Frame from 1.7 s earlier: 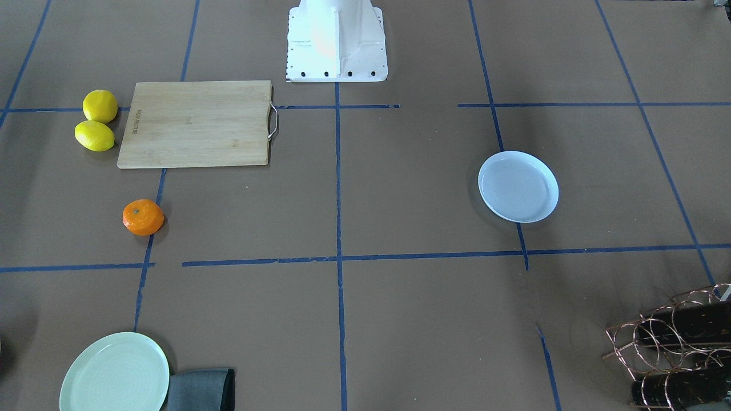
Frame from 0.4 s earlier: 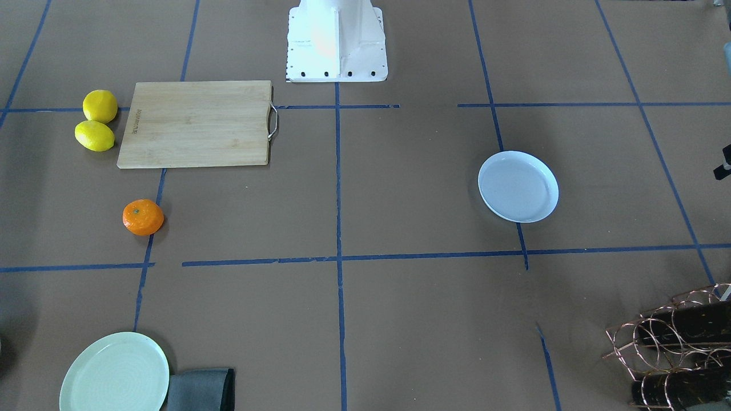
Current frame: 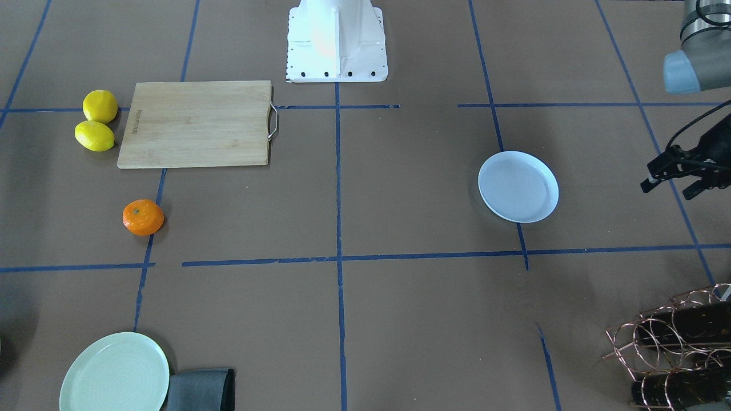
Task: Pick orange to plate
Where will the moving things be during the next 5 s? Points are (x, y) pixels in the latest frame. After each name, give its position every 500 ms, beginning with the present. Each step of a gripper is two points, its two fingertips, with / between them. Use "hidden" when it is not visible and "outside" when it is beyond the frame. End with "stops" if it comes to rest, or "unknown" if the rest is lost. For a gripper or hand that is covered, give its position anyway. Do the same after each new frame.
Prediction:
pale blue plate: (519, 186) (519, 186) (519, 186) (519, 186) (519, 186) (521, 185) (520, 184) (513, 179) (489, 188) (425, 197) (349, 198)
robot's left gripper: (683, 197)/(643, 190) (604, 199)/(569, 198) (575, 195)/(540, 194) (570, 194)/(541, 193) (563, 193)/(539, 193) (554, 192)/(544, 192) (557, 183)/(556, 183) (552, 179)/(551, 179) (536, 183)/(536, 183) (456, 196)/(455, 196) (385, 190)/(384, 190)

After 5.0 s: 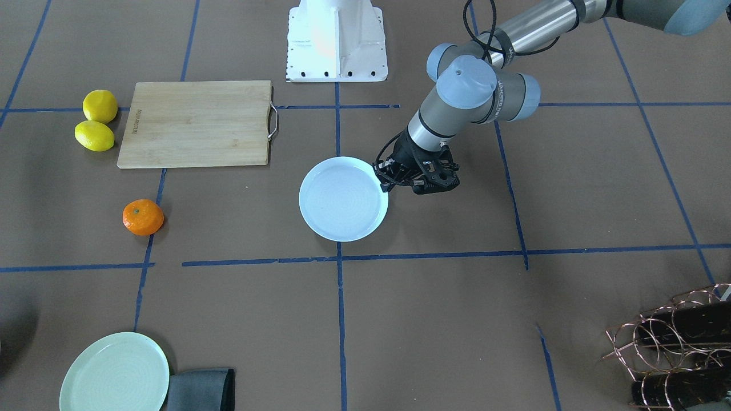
orange: (143, 217) (143, 217) (143, 217) (143, 217) (143, 217) (143, 217) (144, 217) (145, 218) (173, 214) (225, 207) (277, 200)
robot's left gripper: (384, 190)/(383, 190) (386, 194)/(376, 195) (432, 198)/(397, 199) (483, 191)/(442, 191) (525, 193)/(481, 191) (528, 193)/(484, 191) (531, 192)/(486, 190) (533, 190)/(489, 189) (545, 193)/(499, 189) (607, 198)/(557, 188) (693, 193)/(638, 182)
robot's right gripper: outside outside (54, 198)/(4, 204) (128, 206)/(81, 210) (156, 206)/(110, 211) (163, 210)/(119, 215) (166, 216)/(122, 221) (165, 221)/(127, 225) (173, 216)/(138, 221) (223, 205)/(187, 210) (295, 198)/(261, 204)

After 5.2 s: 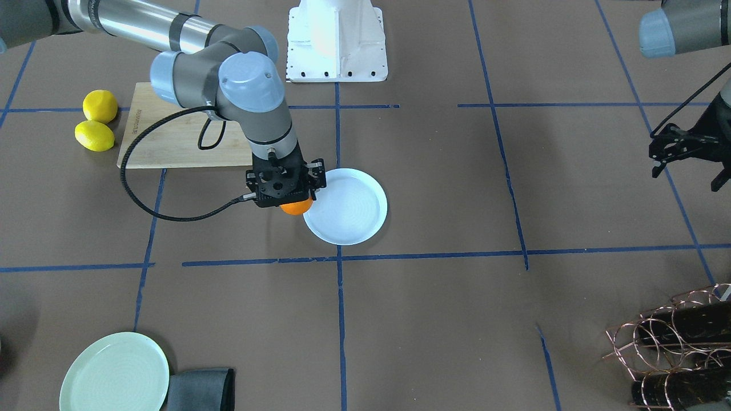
orange: (296, 198) (320, 199) (337, 203) (342, 205) stops
robot's left gripper: (711, 189)/(656, 176) outside/(701, 175) outside/(714, 174) outside/(711, 174) outside/(713, 173) outside outside outside outside stops
robot's right gripper: (314, 199)/(281, 204) (344, 198)/(312, 204) (358, 206)/(327, 211) (367, 204)/(329, 210) (343, 207)/(297, 213) (208, 210)/(154, 220) (41, 216)/outside outside outside outside outside

